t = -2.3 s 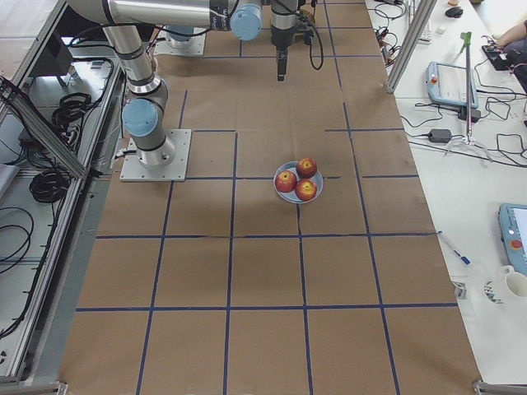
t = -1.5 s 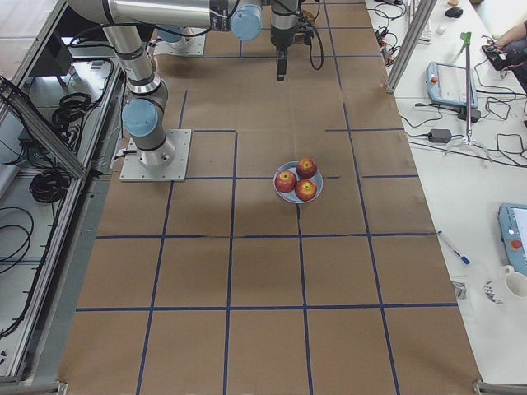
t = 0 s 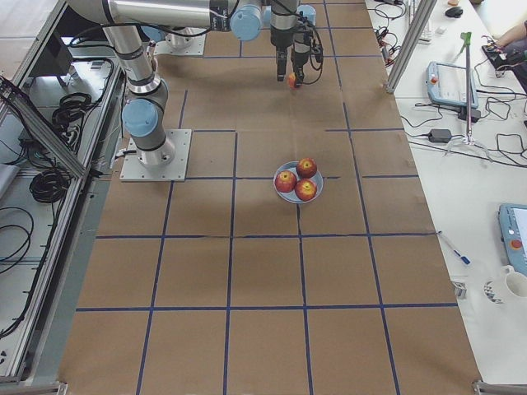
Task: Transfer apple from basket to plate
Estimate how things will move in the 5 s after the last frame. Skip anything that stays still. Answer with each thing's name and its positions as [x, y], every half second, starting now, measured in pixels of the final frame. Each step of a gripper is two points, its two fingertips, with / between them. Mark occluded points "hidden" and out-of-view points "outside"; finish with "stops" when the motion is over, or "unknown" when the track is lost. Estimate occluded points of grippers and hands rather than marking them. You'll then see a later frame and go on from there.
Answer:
left gripper: [281, 81]/[281, 73] [281, 81]/[281, 73] [281, 80]/[281, 73] [281, 80]/[281, 72] [281, 79]/[281, 72] [285, 79]/[285, 71] [290, 78]/[290, 71] [293, 80]/[293, 73] [294, 85]/[293, 78] [295, 90]/[294, 83] [301, 86]/[300, 78]

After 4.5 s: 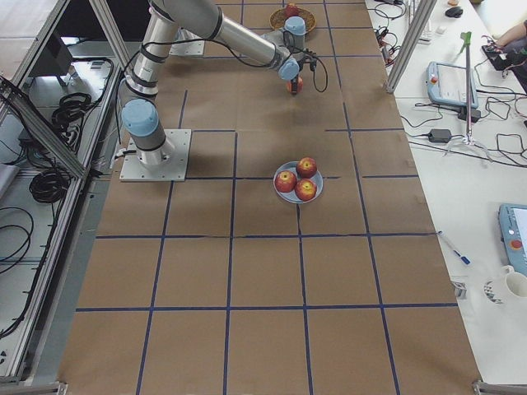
red-yellow apple: [294, 84] [301, 79] [305, 91] [309, 105] [306, 126] [304, 147] [301, 168] stops
left gripper: [295, 91]/[294, 83] [301, 85]/[300, 78] [305, 98]/[304, 90] [310, 112]/[309, 103] [309, 134]/[306, 124] [308, 156]/[304, 144] [307, 177]/[301, 165] [303, 165]/[302, 154] [299, 151]/[303, 143] [291, 126]/[295, 119] [277, 91]/[277, 83]

